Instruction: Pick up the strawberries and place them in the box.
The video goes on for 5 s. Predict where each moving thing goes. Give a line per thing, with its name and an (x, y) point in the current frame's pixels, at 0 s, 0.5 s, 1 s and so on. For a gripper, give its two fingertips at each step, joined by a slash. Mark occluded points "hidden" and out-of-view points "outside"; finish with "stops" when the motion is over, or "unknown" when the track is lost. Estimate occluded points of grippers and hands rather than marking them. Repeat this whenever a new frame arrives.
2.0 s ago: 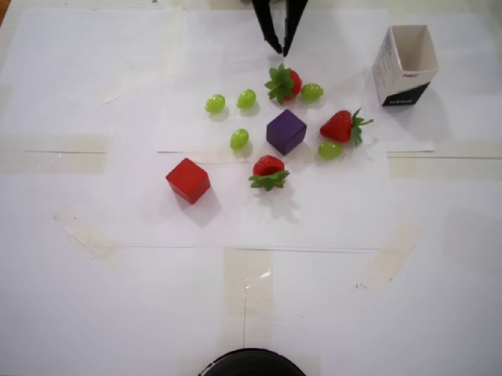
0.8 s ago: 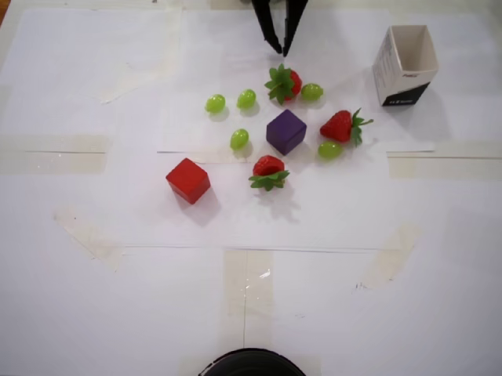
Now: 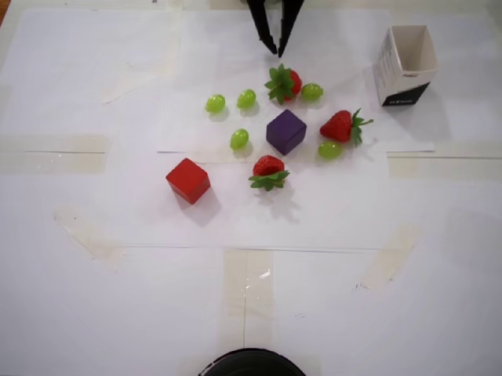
green grape: (312, 92) (312, 92) (312, 92) (312, 92) (312, 92) (313, 93) (327, 75) (347, 69) (342, 70) (338, 72) (333, 73)
black robot gripper: (275, 53)/(280, 56) (268, 7)/(274, 11) (285, 13)/(290, 18) (276, 33)/(297, 44) (267, 54)/(304, 69) (261, 76)/(304, 96) (260, 81)/(304, 100) (260, 84)/(298, 100) (265, 81)/(302, 98) (270, 79)/(306, 96) (275, 77)/(310, 93)

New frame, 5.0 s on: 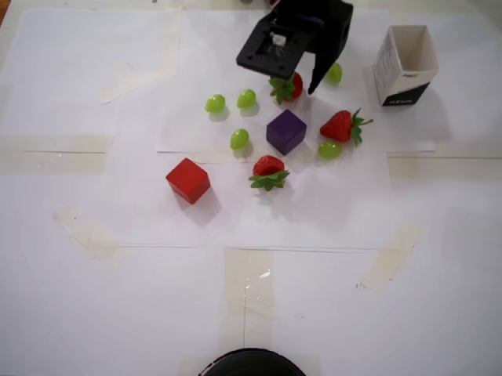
red strawberry with green leaves: (287, 85) (292, 98) (293, 94) (294, 86) (294, 78) (337, 46) (391, 15) (426, 14) (432, 34) (419, 56) (417, 55)
black robot gripper: (275, 77)/(310, 93) (282, 89)/(310, 101) (282, 88)/(310, 99) (280, 84)/(310, 95) (279, 80)/(310, 91) (320, 51)/(355, 54) (373, 22)/(410, 15) (404, 33)/(443, 8) (411, 52)/(450, 29) (397, 65)/(443, 43) (379, 83)/(422, 65)

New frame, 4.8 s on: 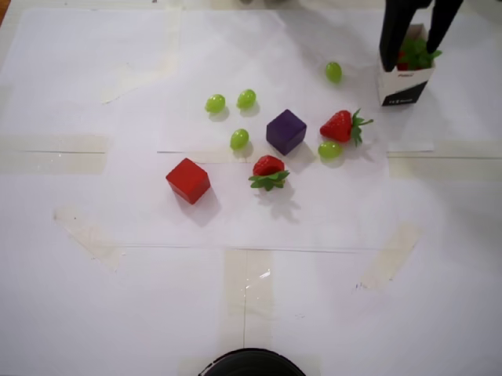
red strawberry with long stem: (343, 127) (343, 127) (341, 126) (342, 127) (343, 127) (345, 129) (346, 129) (346, 128) (347, 126) (353, 112) (394, 53)
black robot gripper: (388, 70)/(431, 52) (365, 101)/(409, 84) (343, 124)/(384, 111) (325, 126)/(367, 114) (314, 128)/(355, 114) (319, 133)/(360, 119) (322, 136)/(362, 123) (324, 136)/(362, 123) (325, 135)/(361, 123) (330, 122)/(365, 107) (367, 67)/(407, 46)

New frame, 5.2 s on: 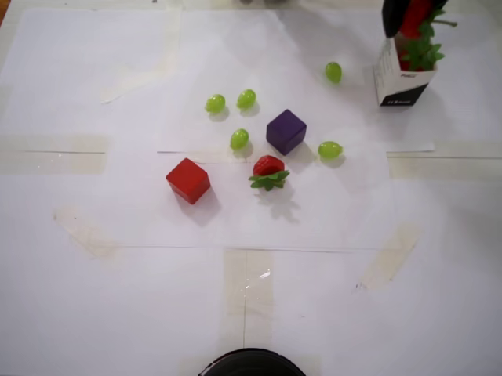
red strawberry with long stem: (419, 19) (426, 18) (423, 28) (420, 38) (418, 45) stops
black robot gripper: (391, 36)/(434, 12) (400, 35)/(441, 13) (393, 34)/(440, 15) (387, 33)/(438, 16) (363, 45)/(422, 30) (289, 113)/(351, 101) (242, 180)/(302, 166) (246, 176)/(299, 164) (249, 173)/(295, 163) (252, 173)/(293, 164) (254, 176)/(292, 167)

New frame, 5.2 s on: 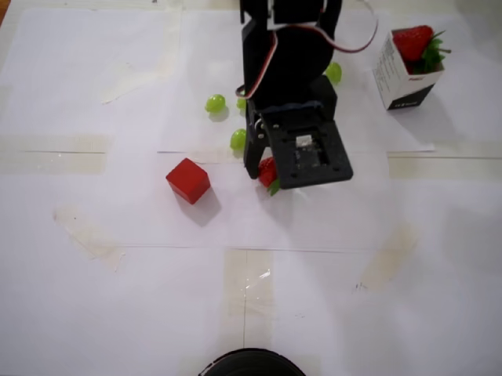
red strawberry with long stem: (418, 45) (418, 45) (418, 45) (418, 45) (418, 45) (421, 57) stops
red strawberry with green leaves: (275, 174) (277, 173) (278, 147) (335, 86) (428, 1) (413, 23) (410, 25) (411, 27) stops
black robot gripper: (253, 178)/(292, 168) (258, 176)/(290, 168) (256, 154)/(294, 143) (315, 93)/(353, 83) (414, 7)/(450, 0) (397, 41)/(435, 13) (392, 42)/(430, 15) (391, 30)/(435, 8) (365, 14)/(416, 0) (307, 13)/(342, 8) (279, 34)/(292, 36)

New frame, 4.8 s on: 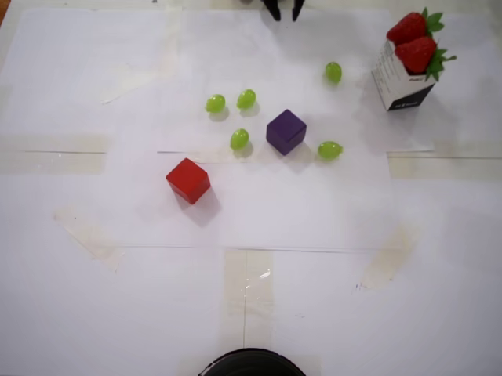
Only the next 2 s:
black robot gripper: (278, 20)/(294, 20) (282, 55)/(288, 58) (281, 61)/(285, 64) (278, 60)/(283, 63) (277, 59)/(282, 62)

